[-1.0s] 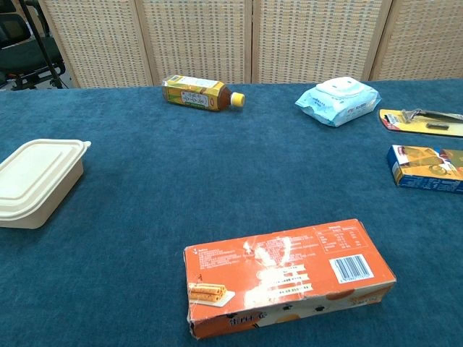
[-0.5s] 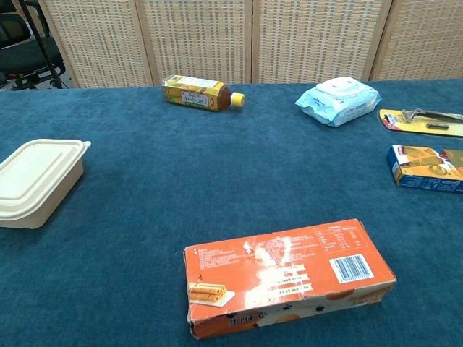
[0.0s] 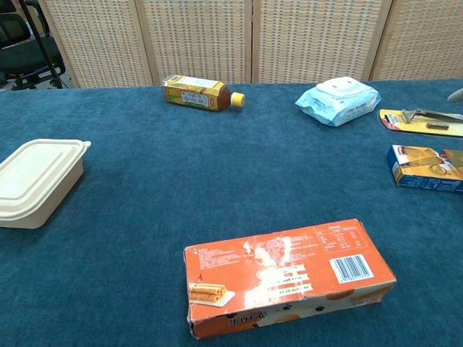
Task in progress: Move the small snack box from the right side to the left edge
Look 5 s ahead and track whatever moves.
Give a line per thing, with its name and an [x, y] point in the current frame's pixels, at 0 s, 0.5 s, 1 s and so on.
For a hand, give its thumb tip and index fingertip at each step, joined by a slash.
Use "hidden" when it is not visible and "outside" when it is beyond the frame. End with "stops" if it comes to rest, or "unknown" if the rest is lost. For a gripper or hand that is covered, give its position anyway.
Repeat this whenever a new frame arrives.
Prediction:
small blue and yellow snack box: [439, 169] [439, 169] [430, 168] [360, 135] [269, 158] [205, 207] [205, 207] [205, 207] [205, 207] [205, 207] [202, 190]
right robot hand: [462, 166]/[448, 100] [462, 188]/[430, 131] [451, 191]/[421, 146] [383, 161]/[347, 108] [288, 183]/[262, 133] [219, 219]/[197, 149] [272, 138]/[235, 52] [371, 99]/[330, 0] outside outside outside
left robot hand: outside outside outside outside outside outside outside outside [145, 218]/[178, 132] [179, 232]/[202, 151] [186, 215]/[183, 177]

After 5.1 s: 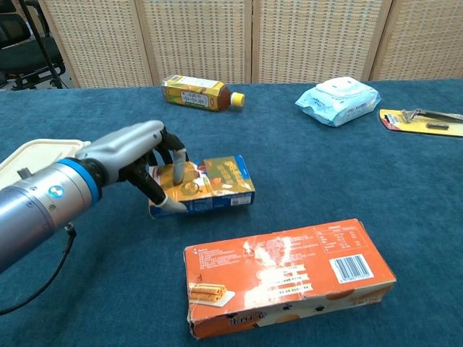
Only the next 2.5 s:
small blue and yellow snack box: [201, 186] [53, 100] [1, 114] hidden [3, 160] [2, 161]

